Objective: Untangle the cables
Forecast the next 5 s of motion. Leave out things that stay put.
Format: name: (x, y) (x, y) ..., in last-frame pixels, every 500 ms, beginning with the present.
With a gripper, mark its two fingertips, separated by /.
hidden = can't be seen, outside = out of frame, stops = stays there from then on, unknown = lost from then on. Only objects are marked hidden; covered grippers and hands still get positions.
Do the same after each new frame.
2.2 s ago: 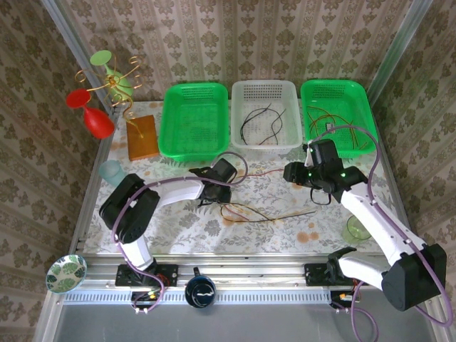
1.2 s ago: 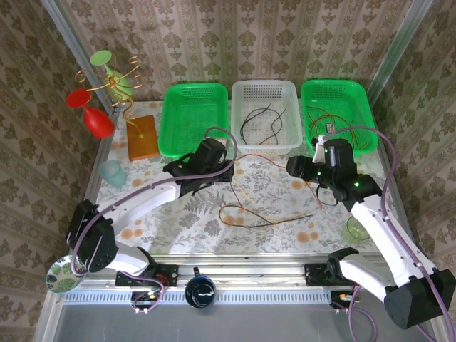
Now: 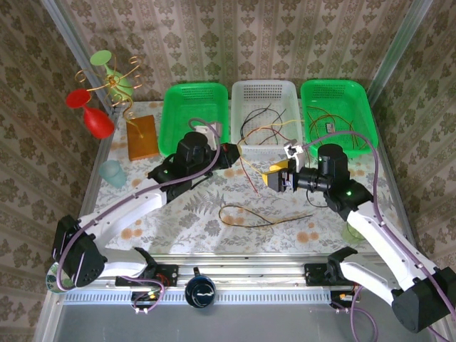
red cable: (271, 146) (261, 133) (256, 126) (256, 123) (255, 120) (255, 120) (254, 121) (254, 121) (254, 121) (252, 136) (248, 192)
short yellow cable: (259, 141) (248, 125) (243, 118) (241, 115) (240, 113) (239, 113) (239, 113) (239, 113) (239, 113) (238, 129) (237, 191)
robot's left gripper: (239, 149)/(239, 149) (230, 140)/(230, 140) (224, 132)/(224, 132) (220, 129)/(220, 129) (220, 129)/(220, 129) (220, 129)/(220, 129) (219, 129)/(220, 129) (219, 130)/(219, 130) (219, 130)/(219, 129) (217, 132)/(219, 129) (207, 144)/(216, 140)
robot's right gripper: (263, 175)/(270, 168) (270, 171)/(278, 163) (257, 182)/(264, 168) (250, 174)/(254, 164) (247, 168)/(250, 161) (247, 166)/(250, 162) (247, 167)/(250, 161) (247, 167)/(249, 163) (246, 168)/(249, 162) (247, 166)/(247, 165) (255, 162)/(256, 162)

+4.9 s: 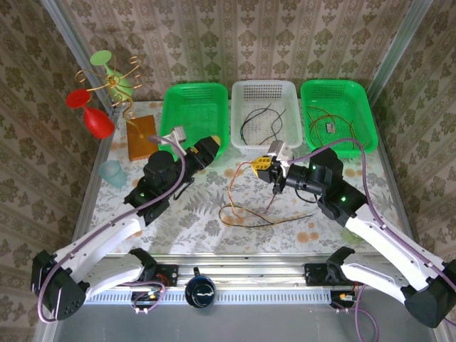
red cable: (247, 193) (252, 190) (256, 186) (260, 183) (256, 178) (246, 162) (261, 139) (297, 109) (318, 122) (328, 103) (339, 80)
short yellow cable: (237, 192) (237, 188) (236, 183) (235, 178) (233, 168) (221, 147) (211, 143) (201, 144) (197, 147) (196, 131) (190, 128)
robot's left gripper: (210, 144)/(218, 138) (210, 140)/(220, 140) (228, 152)/(236, 147) (240, 160)/(247, 154) (252, 161)/(252, 161) (225, 127)/(226, 127) (209, 130)/(209, 129) (187, 130)/(187, 130) (180, 136)/(181, 136) (181, 126)/(182, 126) (187, 95)/(188, 96)
robot's right gripper: (253, 164)/(253, 163) (258, 164)/(258, 164) (256, 163)/(256, 162) (254, 161)/(254, 161) (253, 163)/(253, 162) (268, 156)/(269, 155) (290, 136)/(291, 135) (323, 118)/(323, 118) (345, 101)/(346, 101) (371, 73)/(371, 73) (381, 37)/(382, 37)

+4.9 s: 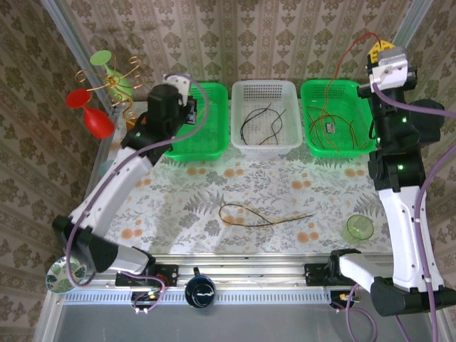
red cable: (339, 83) (338, 68) (335, 67) (340, 66) (331, 66) (325, 76) (316, 102) (323, 108) (329, 125) (329, 128) (326, 128)
robot's left gripper: (186, 96)/(186, 97) (195, 104)/(195, 104) (194, 96)/(195, 97) (194, 110)/(199, 118) (184, 104)/(204, 121) (190, 114)/(214, 126) (214, 126)/(238, 139) (220, 129)/(243, 141) (226, 132)/(249, 144) (228, 133)/(251, 146) (231, 136)/(254, 147)
robot's right gripper: (381, 43)/(382, 43) (384, 13)/(385, 13) (384, 13)/(385, 13) (382, 12)/(383, 12) (376, 6)/(377, 6) (359, 13)/(360, 13) (362, 55)/(362, 55) (390, 94)/(391, 94) (408, 110)/(409, 111) (379, 108)/(380, 108) (344, 125)/(344, 125)

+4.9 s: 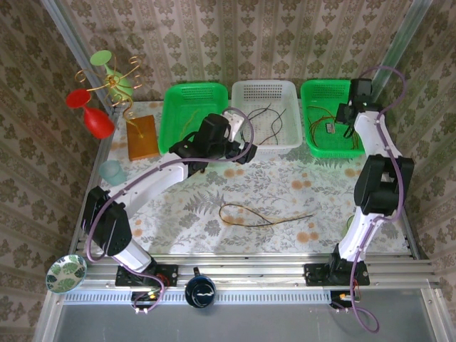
robot's left gripper: (229, 135)/(252, 147) (238, 137)/(260, 149) (240, 138)/(262, 150) (234, 139)/(257, 150) (216, 161)/(239, 170) (212, 160)/(235, 169) (217, 161)/(240, 170) (218, 159)/(241, 169) stops
robot's right gripper: (350, 116)/(350, 116) (329, 134)/(330, 134) (324, 124)/(341, 130) (333, 114)/(353, 121) (311, 178)/(324, 184) (306, 202)/(317, 209) (308, 207)/(316, 213) (310, 211)/(317, 215) (311, 211)/(316, 214) (313, 211)/(316, 213) (314, 213)/(315, 213)

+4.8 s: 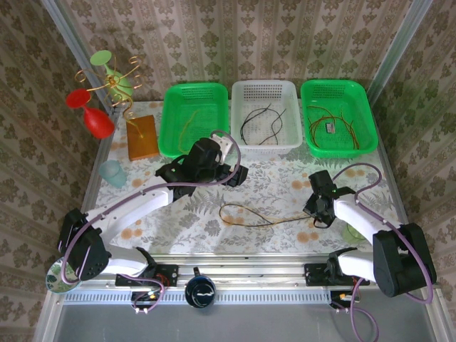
long yellow cable: (255, 217) (255, 215) (256, 201) (255, 189) (253, 183) (253, 182) (253, 182) (253, 182) (252, 181) (250, 181) (248, 180)
black cable: (258, 217) (259, 216) (258, 201) (256, 189) (254, 183) (254, 183) (254, 182) (254, 182) (254, 182) (257, 181) (260, 180)
robot's left gripper: (221, 159)/(243, 169) (225, 156)/(246, 168) (238, 147)/(256, 161) (249, 149)/(264, 161) (262, 146)/(272, 152) (265, 147)/(273, 150) (268, 146)/(276, 150) (273, 147)/(278, 149) (275, 145)/(275, 145) (270, 143)/(270, 143) (270, 144)/(270, 144)
robot's right gripper: (314, 213)/(315, 214) (314, 207)/(314, 207) (307, 172)/(307, 172) (295, 147)/(295, 147) (286, 140)/(286, 140) (284, 139)/(284, 140) (283, 140)/(283, 140) (282, 139)/(282, 139) (283, 140)/(283, 140) (286, 153)/(293, 157) (290, 153)/(302, 161)

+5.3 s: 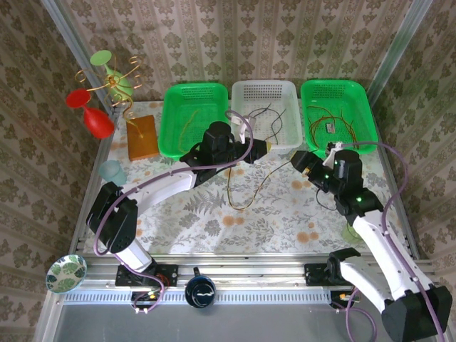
long yellow cable: (247, 180) (244, 180) (244, 180) (247, 164) (230, 160) (213, 172) (202, 180) (196, 185) (165, 190) (166, 183) (178, 135)
black cable: (261, 179) (257, 180) (256, 180) (287, 163) (304, 163) (312, 173) (321, 180) (324, 184) (338, 201) (338, 212) (328, 203)
robot's left gripper: (270, 145)/(270, 145) (269, 145)/(269, 145) (268, 145)/(268, 145) (231, 129)/(231, 129) (171, 131)/(171, 131) (145, 137)/(146, 137) (129, 147)/(129, 147) (124, 149)/(124, 149) (117, 158)/(117, 158) (133, 152)/(133, 152) (156, 94)/(156, 94)
robot's right gripper: (293, 156)/(305, 166) (287, 159)/(294, 166) (287, 160)/(287, 161) (318, 153)/(318, 154) (364, 166)/(364, 166) (385, 176)/(386, 177) (400, 182)/(400, 182) (408, 186)/(408, 187) (413, 192)/(414, 192) (399, 189)/(399, 189) (378, 175)/(378, 176)

